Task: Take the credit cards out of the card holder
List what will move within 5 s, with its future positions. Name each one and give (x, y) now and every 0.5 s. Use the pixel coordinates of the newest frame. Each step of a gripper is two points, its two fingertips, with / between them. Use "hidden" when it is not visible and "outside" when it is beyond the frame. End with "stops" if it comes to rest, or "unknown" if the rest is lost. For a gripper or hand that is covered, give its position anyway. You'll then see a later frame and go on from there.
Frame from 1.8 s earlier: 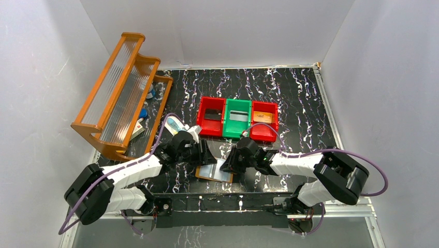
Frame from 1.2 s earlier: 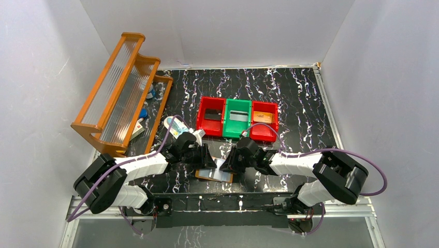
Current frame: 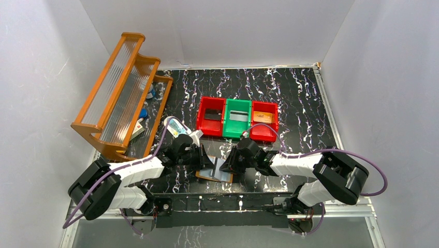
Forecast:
silver card with black stripe: (220, 168) (215, 167) (211, 164) (207, 157) (209, 154) (211, 152) (212, 151) (212, 153) (214, 152) (229, 131) hidden
robot's left gripper: (214, 166)/(215, 166) (208, 165)/(209, 165) (206, 162)/(207, 162) (204, 154)/(205, 154) (204, 153)/(205, 153) (206, 151)/(206, 150) (207, 151)/(207, 151) (207, 152)/(207, 152) (204, 157)/(208, 153) (186, 151)/(200, 148) (172, 140)/(190, 140)
robot's right gripper: (221, 168)/(224, 170) (223, 168)/(226, 170) (223, 165)/(229, 167) (222, 161)/(231, 164) (222, 149)/(229, 151) (215, 150)/(216, 151) (215, 155)/(216, 155) (214, 154)/(214, 155) (217, 152)/(217, 152) (234, 124)/(234, 124) (241, 115)/(241, 115)

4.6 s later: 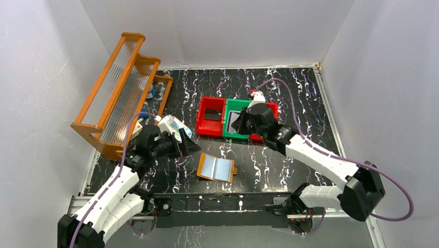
silver card with black stripe: (234, 123) hidden hidden hidden hidden hidden hidden (239, 116) stops
robot's left gripper: (187, 150)/(201, 148) (172, 140)/(190, 140) (168, 141)/(186, 141) (168, 141)/(187, 141) (168, 141)/(187, 141) (168, 142)/(187, 142) (171, 142)/(189, 143) (183, 152)/(198, 151) (191, 163)/(204, 163) (196, 165)/(200, 165) (198, 167)/(200, 167)
robot's right gripper: (233, 124)/(233, 124) (241, 116)/(241, 116) (240, 114)/(240, 114) (241, 113)/(241, 113) (241, 115)/(241, 114) (241, 117)/(243, 112) (232, 115)/(240, 110) (220, 156)/(226, 157) (219, 168)/(226, 169) (222, 168)/(229, 169) (224, 170)/(230, 171)

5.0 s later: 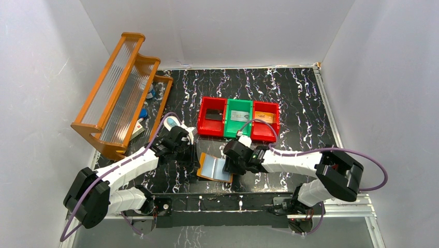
robot's left gripper: (198, 166)/(200, 166) (199, 167)/(200, 167) (199, 167)/(200, 168) (199, 167)/(200, 167) (199, 168)/(200, 168) (199, 168)/(200, 168) (195, 170)/(199, 170) (191, 162)/(200, 161) (193, 158)/(202, 157) (200, 157)/(208, 157) (207, 157)/(215, 156)
robot's right gripper: (224, 169)/(231, 171) (223, 169)/(229, 170) (223, 168)/(229, 169) (223, 170)/(230, 171) (221, 170)/(227, 170) (205, 166)/(213, 166) (197, 174)/(205, 174) (204, 158)/(211, 159) (212, 170)/(217, 170) (208, 168)/(214, 168) (226, 169)/(231, 170)

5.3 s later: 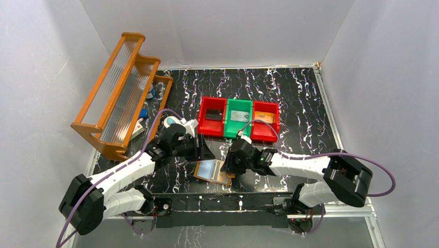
robot's left gripper: (207, 158)/(215, 157) (209, 160)/(217, 159) (209, 168)/(215, 167) (212, 171)/(215, 170) (212, 171)/(213, 171) (210, 171)/(211, 171) (208, 169)/(209, 169) (209, 169)/(211, 169) (211, 171)/(212, 171) (205, 169)/(211, 168) (208, 170)/(211, 169)

